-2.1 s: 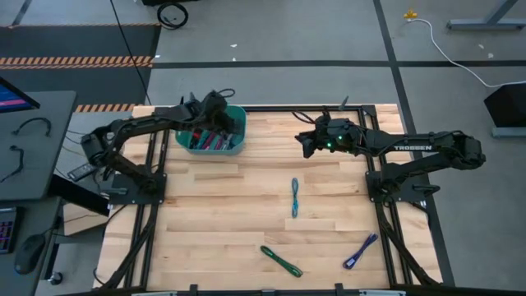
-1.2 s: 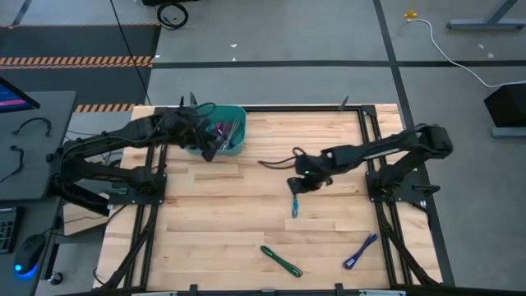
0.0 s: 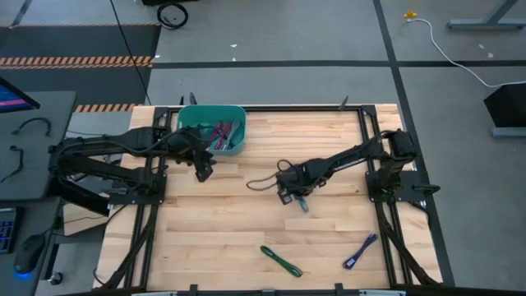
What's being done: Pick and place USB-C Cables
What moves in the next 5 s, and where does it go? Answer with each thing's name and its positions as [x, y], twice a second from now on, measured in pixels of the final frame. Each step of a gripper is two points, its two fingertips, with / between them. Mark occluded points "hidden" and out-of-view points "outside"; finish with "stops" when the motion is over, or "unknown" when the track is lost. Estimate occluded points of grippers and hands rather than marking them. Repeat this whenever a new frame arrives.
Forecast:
light blue bundled cable: [297, 197] [252, 155] [207, 114] [205, 123] [202, 129] stops
robot's left gripper: [213, 157]/[216, 162] [197, 136]/[200, 142] [184, 126]/[187, 131] [183, 127]/[187, 132] [183, 125]/[187, 131] [183, 126]/[186, 131] [182, 124]/[186, 129] [181, 123]/[186, 128] [183, 127]/[187, 132] [183, 128]/[187, 133] [186, 130]/[190, 135]
robot's right gripper: [296, 194]/[297, 193] [239, 136]/[240, 136] [206, 114]/[206, 115] [207, 125]/[209, 125] [201, 120]/[205, 122] [198, 103]/[202, 103] [243, 139]/[246, 132] [282, 222]/[282, 214] [297, 246]/[298, 234] [287, 284]/[288, 268] [279, 273]/[282, 259]

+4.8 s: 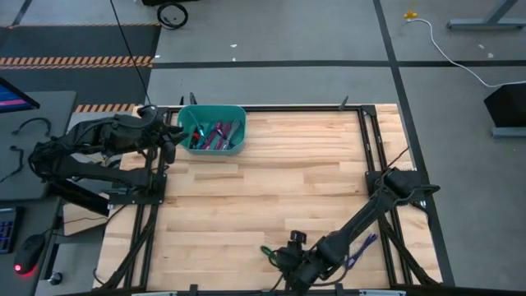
green bundled cable: [281, 261] [283, 261] [285, 242] [259, 188] [215, 139] [207, 131] [207, 134] [209, 135] stops
robot's left gripper: [185, 129]/[189, 134] [190, 131]/[194, 136] [199, 130]/[204, 135] [200, 125]/[204, 131] [169, 99]/[175, 105] [170, 104]/[176, 109] stops
robot's right gripper: [281, 272]/[283, 256] [284, 269]/[285, 262] [298, 255]/[298, 254] [273, 191]/[274, 190] [209, 125]/[209, 125] [203, 132]/[204, 132] [192, 129]/[194, 129] [199, 121]/[201, 122] [207, 122]/[211, 122] [206, 121]/[211, 122] [255, 131]/[257, 129]

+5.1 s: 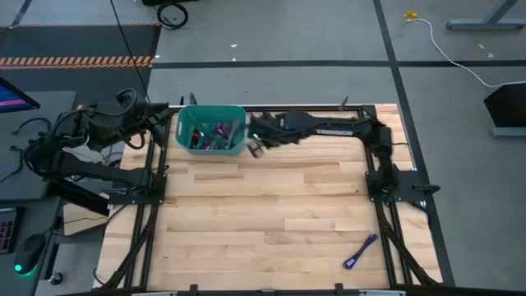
light blue bundled cable: [199, 132] [199, 132] [199, 132] [199, 132] [199, 132] [199, 132] [200, 132] [203, 133] [206, 134] stops
dark purple bundled cable: [360, 252] [360, 252] [360, 252] [360, 252] [362, 251] hidden [252, 152] [243, 146] [233, 140] stops
teal plastic basket: [211, 130] [211, 130] [211, 130] [211, 130] [211, 130] [211, 130] [212, 130] [215, 131] [218, 131] [220, 132] [222, 131]
robot's right gripper: [265, 138]/[265, 138] [320, 199]/[321, 199] [353, 246]/[360, 241] [363, 259]/[364, 247] [365, 255]/[365, 250] [324, 233]/[324, 232] [239, 144]/[240, 143] [210, 127]/[211, 127] [217, 130]/[218, 130] [220, 127]/[222, 127] [222, 127]/[226, 127]

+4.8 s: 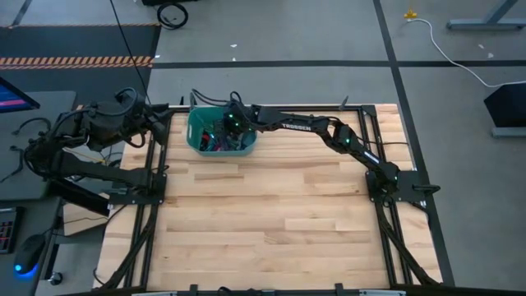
robot's left gripper: [170, 106]/[176, 110] [170, 106]/[176, 110] [170, 108]/[175, 113] [181, 124]/[183, 129] [191, 133]/[191, 133] [205, 146]/[206, 147] [206, 144]/[206, 145] [203, 139]/[203, 139] [203, 139]/[203, 139] [203, 141]/[204, 141] [198, 149]/[198, 149]
robot's right gripper: [222, 127]/[225, 127] [221, 121]/[229, 119] [244, 110]/[245, 110] [300, 121]/[300, 121] [341, 131]/[341, 131] [344, 143]/[344, 143] [338, 136]/[338, 136] [329, 158]/[329, 158] [328, 151]/[328, 151] stops

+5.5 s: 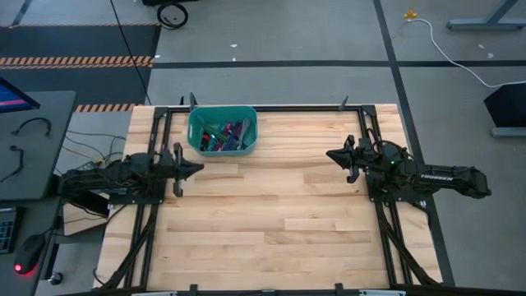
robot's right gripper: [326, 152]/[326, 152] [326, 153]/[326, 152] [328, 154]/[328, 154] [335, 171]/[335, 170] [339, 166]/[339, 166] [334, 172]/[334, 171] [330, 176]/[330, 175] stops

